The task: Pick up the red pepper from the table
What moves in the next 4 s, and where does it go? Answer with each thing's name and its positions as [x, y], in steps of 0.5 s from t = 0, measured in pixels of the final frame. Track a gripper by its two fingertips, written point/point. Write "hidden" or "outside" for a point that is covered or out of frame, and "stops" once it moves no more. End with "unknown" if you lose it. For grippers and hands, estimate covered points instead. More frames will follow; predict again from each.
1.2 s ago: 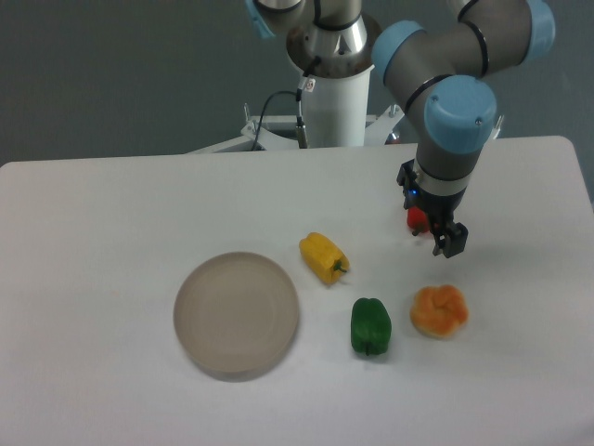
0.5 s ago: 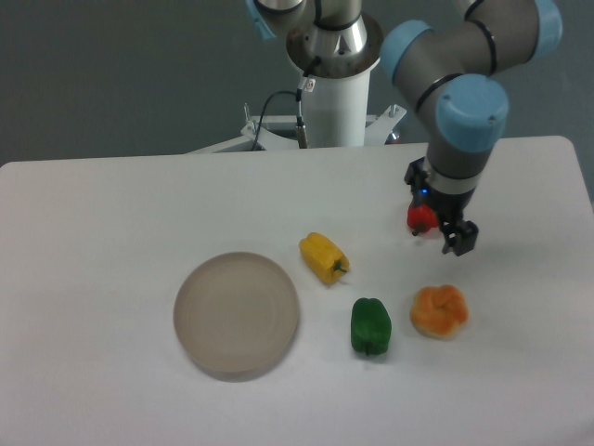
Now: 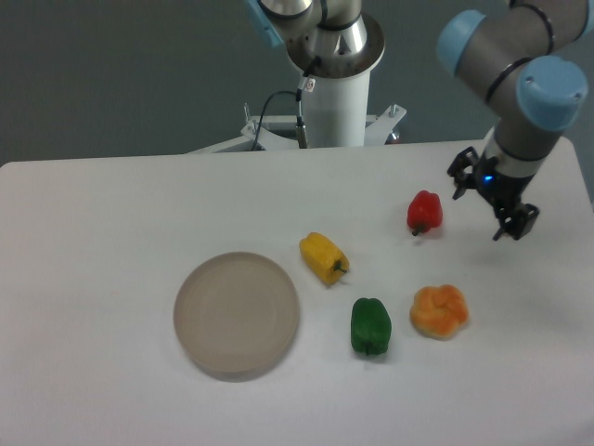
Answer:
red bell pepper: [425, 213] [425, 213] [425, 213] [425, 212] [422, 212] [428, 215] [437, 229] [430, 250] [430, 250]
gripper: [498, 236]/[460, 199] [512, 227]/[471, 194] [472, 212]/[435, 182] [451, 212]/[414, 186] [439, 224]/[400, 201] [432, 223]/[412, 211] [446, 235]/[431, 226] [437, 262]/[421, 250] [440, 262]/[425, 249]

